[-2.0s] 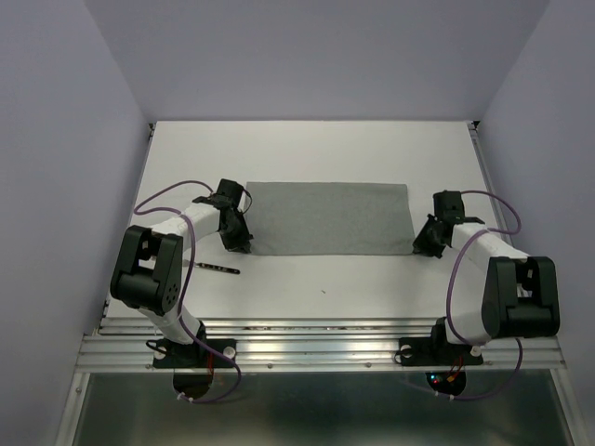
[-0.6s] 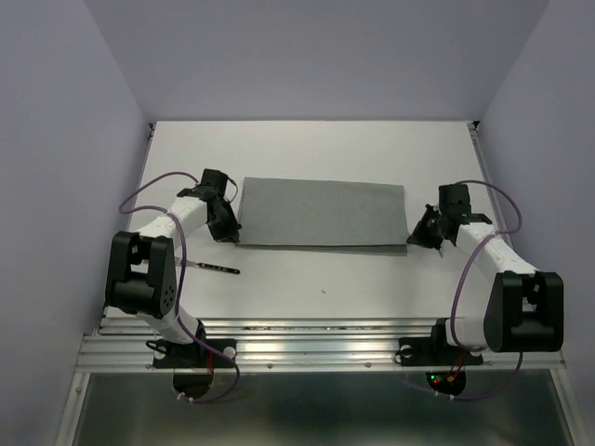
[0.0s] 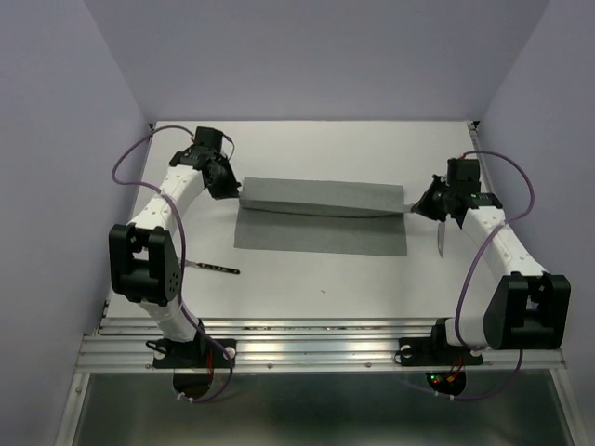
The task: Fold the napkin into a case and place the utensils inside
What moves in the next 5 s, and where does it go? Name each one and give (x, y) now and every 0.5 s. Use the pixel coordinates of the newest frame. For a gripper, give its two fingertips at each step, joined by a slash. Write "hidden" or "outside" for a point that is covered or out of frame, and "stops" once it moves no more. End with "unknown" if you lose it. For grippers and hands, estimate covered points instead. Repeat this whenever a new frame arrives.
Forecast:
grey cloth napkin: (322, 216) (321, 216) (321, 217) (321, 217) (322, 218) (322, 219) (322, 219) (322, 226) stops
robot's left gripper: (236, 195)/(236, 195) (233, 233)/(233, 233) (234, 238)/(234, 238) (234, 240)/(234, 240) (238, 249)/(238, 249) (228, 240)/(243, 232) (251, 230)/(260, 227) (250, 248)/(258, 244) (255, 210)/(264, 207) (306, 187)/(313, 184) (311, 193)/(317, 190)
robot's right gripper: (414, 208)/(414, 208) (405, 243)/(405, 243) (404, 247)/(404, 247) (407, 245)/(407, 245) (408, 244)/(408, 244) (406, 240)/(416, 246) (393, 234)/(395, 235) (395, 253)/(398, 254) (392, 223)/(395, 225) (331, 182)/(331, 182) (324, 188)/(324, 188)

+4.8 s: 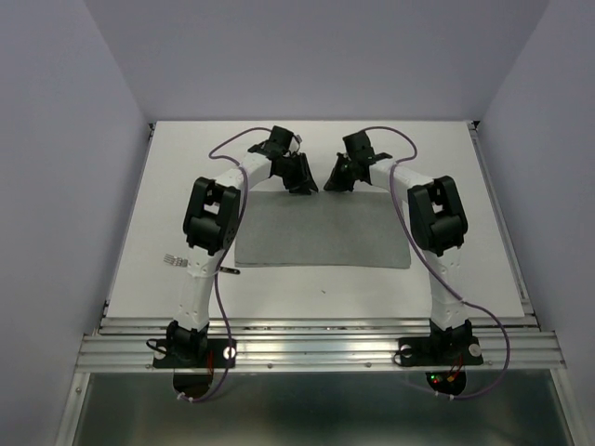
robot's left gripper: (311, 192)/(317, 190) (310, 195)/(316, 193) (310, 195)/(315, 193) (309, 195)/(315, 193) (307, 195)/(312, 194) (279, 196)/(284, 194) (246, 194)/(252, 192) (241, 196)/(246, 193) (237, 185)/(245, 182) (224, 228)/(240, 221) (236, 233)/(244, 230)
robot's right gripper: (324, 188)/(324, 188) (325, 195)/(325, 195) (325, 196)/(325, 196) (359, 194)/(359, 194) (388, 199)/(388, 199) (394, 199)/(394, 199) (393, 199)/(393, 199) (393, 199)/(393, 199) (396, 193)/(396, 193) (403, 196)/(404, 196) (404, 198)/(407, 200)

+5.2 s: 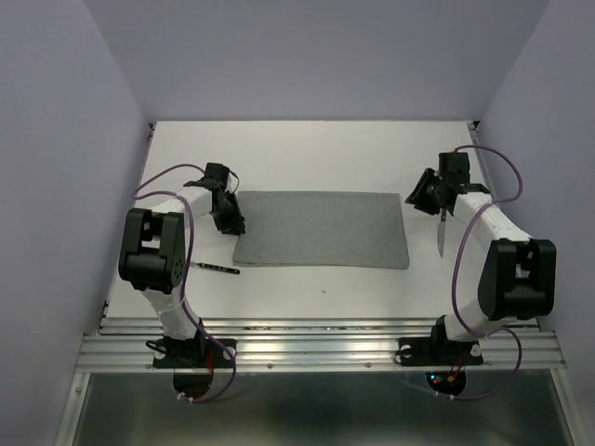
grey cloth napkin: (321, 230) (322, 229) (319, 226) (315, 221) (318, 224) (327, 222) (327, 222) stops
robot's left gripper: (240, 233)/(244, 231) (243, 227)/(243, 227) (242, 213)/(242, 213) (266, 192)/(266, 192) (300, 188)/(300, 188) (316, 196)/(316, 196) (320, 192)/(320, 192) (331, 190)/(331, 190) (333, 188)/(333, 188) stops
robot's right gripper: (408, 201)/(416, 206) (404, 224)/(413, 229) (398, 235)/(399, 236) (376, 234)/(376, 234) (355, 231)/(355, 231) (375, 233)/(377, 234) (372, 232)/(373, 233) (372, 232)/(372, 232) (373, 230)/(381, 234) (372, 233)/(372, 233) (371, 232)/(371, 232)

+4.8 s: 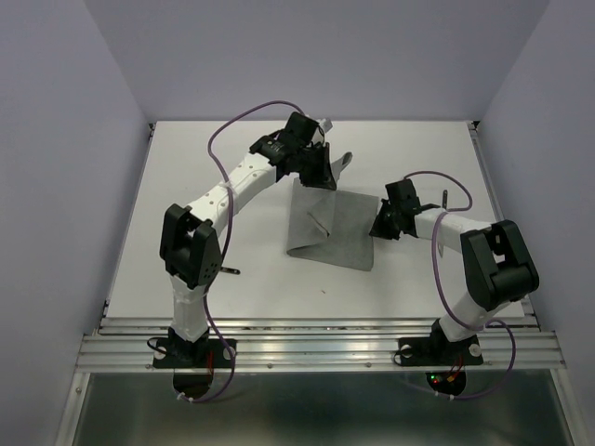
robot's left gripper: (336, 187)/(336, 187) (344, 190)/(344, 190) (352, 192)/(352, 192) (363, 200)/(363, 200) (364, 199)/(364, 199) (350, 205)/(375, 199) (310, 209)/(329, 206) (286, 230)/(304, 227) (289, 228)/(307, 225) (296, 234)/(310, 232) (301, 240)/(303, 240)
robot's right gripper: (372, 233)/(372, 233) (363, 230)/(363, 230) (361, 229)/(361, 229) (361, 229)/(361, 229) (361, 229)/(361, 229) (397, 230)/(406, 236) (395, 230)/(403, 235) (371, 215)/(381, 219) (343, 219)/(355, 221) (345, 231)/(366, 230) (347, 239)/(363, 237)

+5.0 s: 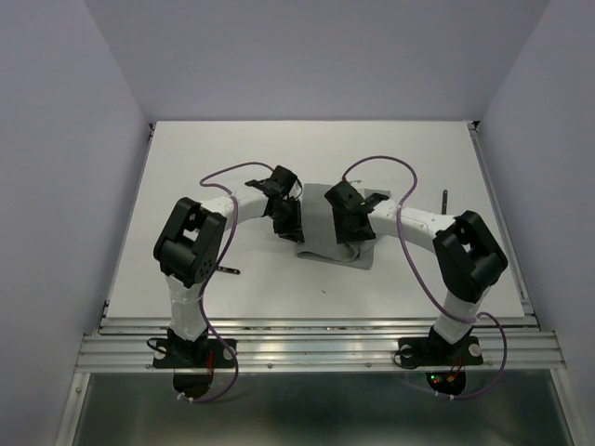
grey cloth napkin: (341, 226) (345, 226) (345, 226) (345, 226) (345, 226) (342, 224) (341, 224) (341, 224) (340, 224) (335, 223) (326, 220)
robot's left gripper: (300, 241)/(303, 240) (303, 241)/(303, 241) (304, 241)/(304, 241) (299, 242)/(306, 240) (284, 223)/(295, 222) (276, 222)/(287, 220) (277, 221)/(288, 219) (279, 222)/(289, 220) (286, 224)/(296, 222) (272, 219)/(281, 217) (224, 191)/(233, 186)
robot's right gripper: (346, 239)/(363, 237) (363, 243)/(369, 242) (379, 247)/(390, 249) (393, 225)/(401, 230) (385, 224)/(393, 227) (382, 221)/(382, 221) (383, 216)/(383, 216) (382, 214)/(382, 214) (368, 206)/(368, 206) (336, 186)/(336, 186) (271, 177)/(271, 177)

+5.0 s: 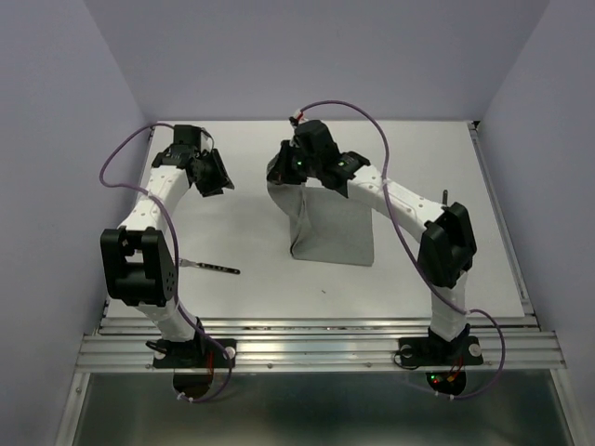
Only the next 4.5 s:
robot's left gripper: (224, 191)/(233, 187) (226, 201)/(235, 196) (228, 201)/(237, 196) (245, 206)/(254, 202) (249, 205)/(258, 201) (255, 206)/(264, 202) (258, 206)/(267, 203) stops
robot's right gripper: (268, 177)/(268, 177) (251, 181)/(251, 181) (296, 192)/(296, 192) (329, 196)/(329, 196) (332, 194)/(332, 194) (344, 192)/(344, 192) (352, 194)/(352, 194) (360, 196)/(360, 196) (363, 195)/(363, 195) (365, 201)/(365, 201)

